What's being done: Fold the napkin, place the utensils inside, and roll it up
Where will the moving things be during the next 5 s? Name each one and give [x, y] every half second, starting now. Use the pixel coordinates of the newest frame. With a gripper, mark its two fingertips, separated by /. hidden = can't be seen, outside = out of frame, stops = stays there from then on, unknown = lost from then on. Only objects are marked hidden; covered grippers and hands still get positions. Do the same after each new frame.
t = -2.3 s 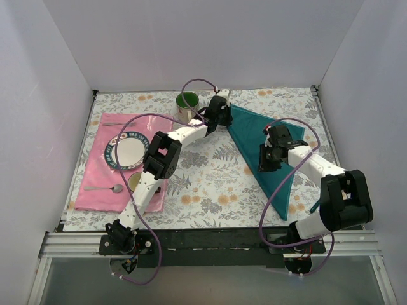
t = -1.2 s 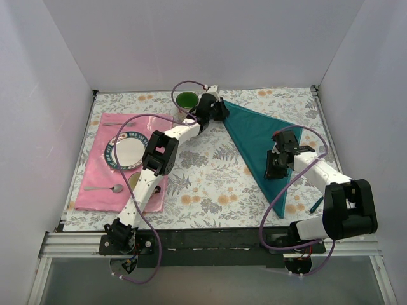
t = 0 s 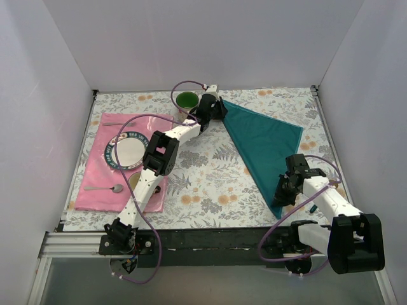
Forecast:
gold spoon with teal handle: [324, 196] [324, 196] hidden [324, 196] hidden [323, 195] [318, 186] [294, 149] [216, 140] [212, 145] [211, 145]
robot's left gripper: [225, 110]/[227, 110] [227, 113]/[229, 112] [229, 87]/[239, 85] [187, 115]/[201, 112] [192, 123]/[205, 120] [198, 128]/[211, 125] [199, 128]/[212, 125] [201, 130]/[215, 126] [195, 127]/[200, 121] [209, 128]/[211, 124] [209, 129]/[210, 128]
robot's right gripper: [272, 204]/[272, 204] [267, 182]/[273, 183] [245, 151]/[257, 150] [229, 143]/[236, 141] [283, 153]/[292, 157] [313, 181]/[326, 195] [319, 194]/[319, 194] [292, 135]/[292, 135] [217, 145]/[217, 145] [210, 150]/[210, 150] [211, 150]/[211, 150]

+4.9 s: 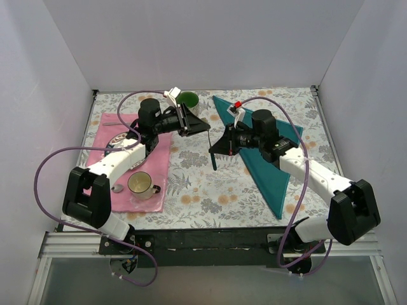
gold spoon with teal handle: [211, 144] [212, 146] [212, 146] [219, 140] [228, 133] hidden hidden hidden [231, 143] stops
robot's left gripper: [209, 128]/[210, 126] [212, 130]/[212, 129] [211, 131]/[210, 131] [215, 127]/[215, 128] [204, 107]/[218, 103] [216, 122]/[232, 113] [219, 126]/[226, 122] [222, 128]/[224, 127] stops
robot's right gripper: [210, 150]/[210, 150] [212, 146]/[219, 140] [215, 168]/[216, 160] [210, 168]/[210, 168] [226, 152]/[227, 151] [238, 151]/[239, 151] [239, 153]/[240, 152] [234, 159]/[243, 152] [231, 152]/[235, 149] [229, 153]/[233, 149] [229, 148]/[230, 147]

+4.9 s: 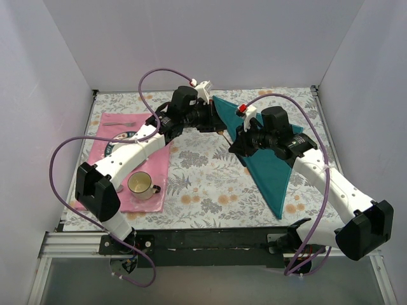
gold spoon with teal handle: [231, 144] [235, 142] [247, 139] [245, 139] [242, 145] stops
robot's left gripper: [225, 126]/[226, 126] [221, 125]/[223, 125] [172, 118]/[191, 110] [179, 124]/[197, 116] [181, 126]/[198, 119] [182, 127]/[199, 120] [183, 127]/[200, 120] [184, 128]/[201, 121] [184, 128]/[201, 121] [184, 128]/[201, 121] [198, 128]/[213, 124]
robot's right gripper: [230, 148]/[231, 148] [228, 147]/[228, 147] [247, 143]/[247, 143] [248, 143]/[248, 143] [244, 148]/[244, 148] [244, 148]/[244, 148] [243, 147]/[244, 147] [243, 148]/[245, 147] [242, 148]/[245, 147] [242, 148]/[244, 147] [251, 143]/[256, 142]

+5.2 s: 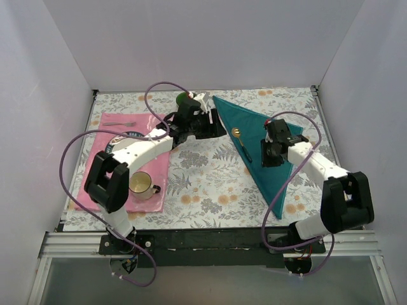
robot's left gripper: [213, 133]/[225, 132] [221, 117]/[230, 117] [218, 112]/[226, 113] [208, 107]/[219, 107] [209, 105]/[219, 104] [213, 103]/[217, 102] [220, 104]/[221, 104] [231, 101]/[233, 101] [244, 112]/[245, 113] [251, 129]/[252, 129] [251, 143]/[252, 143]
robot's right gripper: [262, 165]/[266, 165] [260, 165]/[263, 165] [261, 162]/[265, 162] [258, 163]/[262, 163] [258, 162]/[262, 162] [258, 162]/[261, 162] [258, 162]/[261, 162] [259, 160]/[263, 160] [258, 161]/[263, 161] [264, 159]/[268, 159] [267, 157]/[272, 158]

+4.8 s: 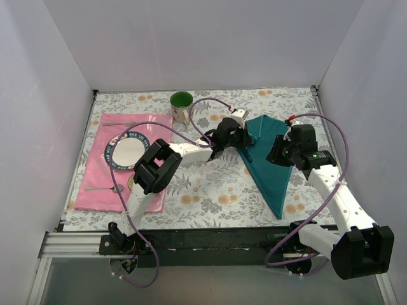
robot's left gripper: [251, 140]/[252, 140] [250, 150]/[252, 151] [253, 146]/[263, 149] [258, 128]/[264, 130] [244, 138]/[249, 137] [235, 134]/[241, 134] [235, 128]/[242, 127] [237, 139]/[243, 139] [235, 144]/[241, 144] stops
robot's right gripper: [267, 157]/[272, 158] [267, 161]/[272, 162] [267, 162]/[272, 163] [268, 163]/[273, 165] [260, 158]/[265, 159] [250, 160]/[254, 161] [247, 153]/[251, 154] [257, 155]/[264, 156] [254, 161]/[259, 163] [255, 160]/[255, 160] [254, 164]/[258, 166]

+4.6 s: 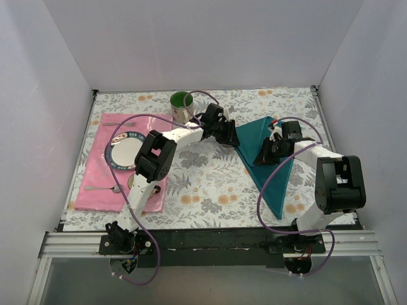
teal cloth napkin: [268, 155] [268, 155] [268, 155] [268, 155] [268, 155] [268, 155] [268, 155] [267, 154] [267, 151] [265, 145] [264, 142]
robot's left gripper: [235, 144]/[239, 144] [231, 142]/[242, 141] [253, 169]/[259, 178] [263, 200]/[265, 216] [268, 200]/[269, 217] [275, 206]/[275, 220] [276, 212]/[277, 215] [273, 199]/[274, 201] [272, 174]/[273, 175] [264, 140]/[265, 140] [249, 128]/[250, 128]
robot's right gripper: [254, 162]/[254, 163] [257, 158]/[263, 159] [278, 134]/[285, 135] [282, 132]/[292, 134] [283, 133]/[293, 135] [281, 132]/[292, 134] [281, 132]/[291, 134] [294, 121]/[305, 124] [293, 116]/[304, 119] [285, 123]/[294, 125] [274, 130]/[283, 132]

